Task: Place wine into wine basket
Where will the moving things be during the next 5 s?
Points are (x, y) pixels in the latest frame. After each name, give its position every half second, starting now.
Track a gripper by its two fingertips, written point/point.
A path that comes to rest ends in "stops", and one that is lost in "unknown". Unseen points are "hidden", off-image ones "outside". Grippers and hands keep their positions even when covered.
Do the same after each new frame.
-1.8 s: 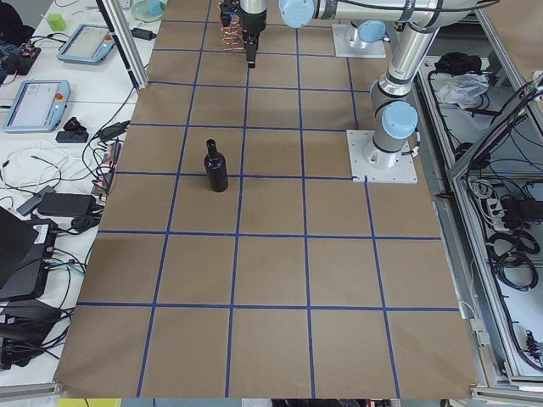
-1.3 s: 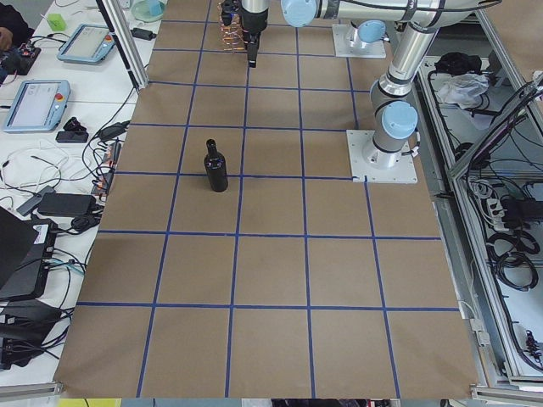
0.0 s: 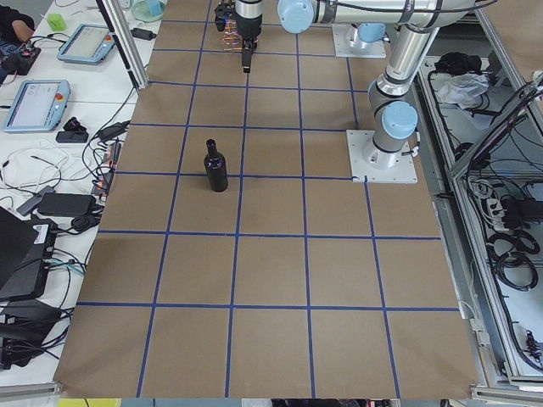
dark wine bottle: (216, 168) (216, 168) (216, 168) (216, 168) (216, 168) (216, 168) (215, 167) (215, 162) (215, 152) (225, 110) (248, 93)
robot's left gripper: (248, 72)/(250, 54) (229, 97)/(236, 78) (213, 129)/(220, 108) (206, 149)/(214, 128) (204, 158)/(213, 137) (207, 162)/(214, 142) (209, 161)/(214, 148) (211, 159)/(214, 152) (210, 141)/(213, 134) (222, 96)/(224, 89) (251, 66)/(253, 60)

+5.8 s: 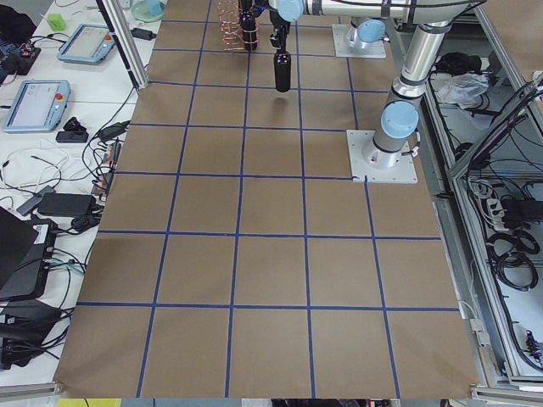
robot's left gripper: (280, 54)/(283, 48) (283, 56)/(287, 51) (282, 60)/(285, 55) (281, 61)/(285, 56) (270, 52)/(279, 39) (247, 60)/(251, 44) (238, 82)/(237, 63) (238, 87)/(236, 68) (243, 87)/(241, 68) (246, 86)/(243, 67) (250, 81)/(247, 62)
robot's right gripper: outside outside outside outside outside outside (277, 14)/(276, 2) (283, 47)/(283, 33) (287, 58)/(286, 44) (290, 63)/(290, 50) (291, 62)/(290, 53)

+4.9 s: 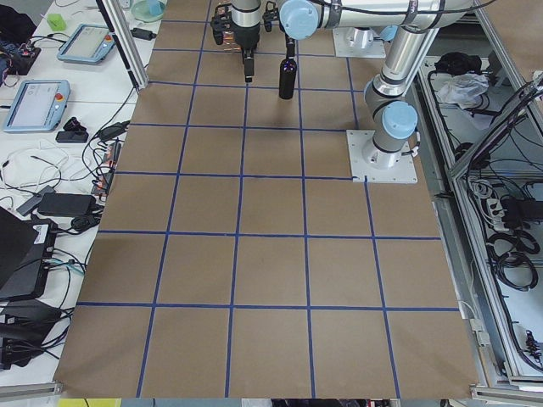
dark wine bottle: (287, 75) (284, 66) (282, 57) (279, 46) (274, 27) (270, 8) hidden hidden hidden hidden hidden
robot's right gripper: (291, 63)/(290, 52) (291, 62)/(291, 55) (289, 57)/(288, 53) (283, 23)/(283, 19) outside outside outside outside outside outside outside

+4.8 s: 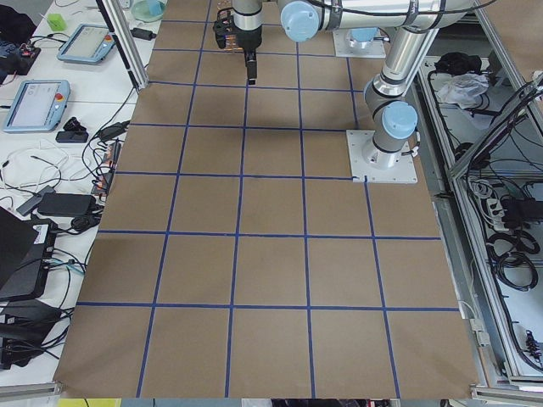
robot's left gripper: (252, 84)/(249, 65) (255, 75)/(254, 56) (258, 66)/(258, 48) stops

